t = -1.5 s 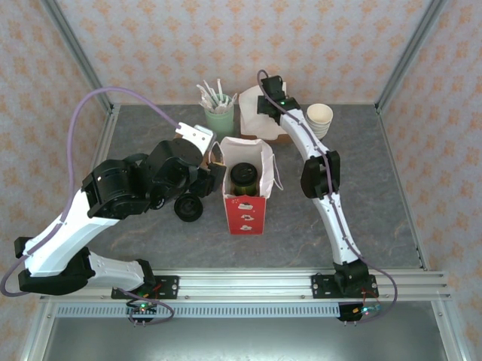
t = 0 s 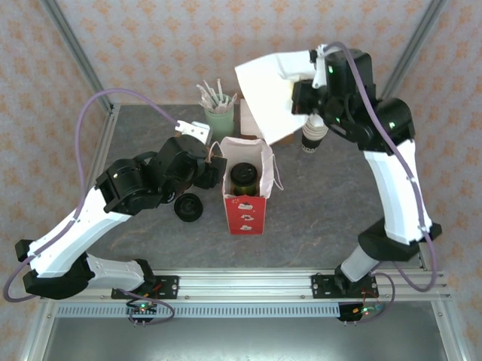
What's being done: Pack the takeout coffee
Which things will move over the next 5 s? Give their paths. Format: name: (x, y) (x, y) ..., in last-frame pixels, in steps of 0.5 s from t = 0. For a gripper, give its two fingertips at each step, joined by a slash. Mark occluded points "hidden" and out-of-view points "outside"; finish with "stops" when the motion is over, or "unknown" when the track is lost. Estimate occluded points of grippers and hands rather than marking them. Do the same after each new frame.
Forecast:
white paper napkin: (278, 95) (275, 137) (259, 155) (244, 166) (242, 171) (246, 174) stops
robot's left gripper: (193, 152)/(219, 159) (201, 153)/(229, 160) (197, 157)/(220, 160) (197, 160)/(210, 162) (197, 160)/(209, 162) (197, 160)/(209, 162) (196, 160)/(208, 161) (197, 161)/(208, 163) (197, 161)/(208, 163) (197, 161)/(208, 163) (194, 159)/(212, 161)
robot's right gripper: (297, 88)/(297, 88) (295, 129)/(296, 129) (276, 143)/(276, 143) (253, 156)/(253, 155) (242, 171)/(242, 171) (245, 177)/(245, 177) (242, 175)/(250, 174) (243, 158)/(252, 158) (231, 160)/(239, 160) (233, 171)/(241, 171) (236, 149)/(245, 149)

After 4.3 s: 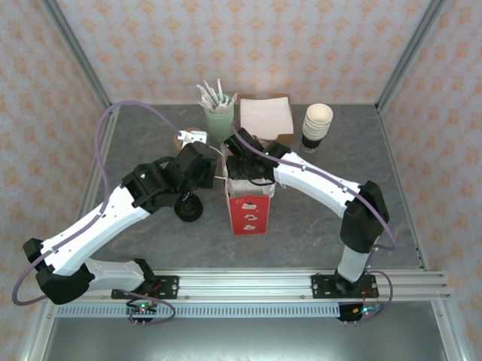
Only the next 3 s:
robot's left gripper: (197, 161)/(208, 163) (196, 161)/(209, 163) (189, 146)/(217, 148) (149, 126)/(187, 124) (115, 175)/(144, 167) (130, 175)/(157, 168) (137, 173)/(163, 168)
robot's right gripper: (232, 170)/(240, 170) (234, 165)/(242, 165) (254, 132)/(265, 133) (315, 131)/(338, 138) (341, 165)/(369, 179) (334, 169)/(360, 178) (328, 165)/(353, 172)

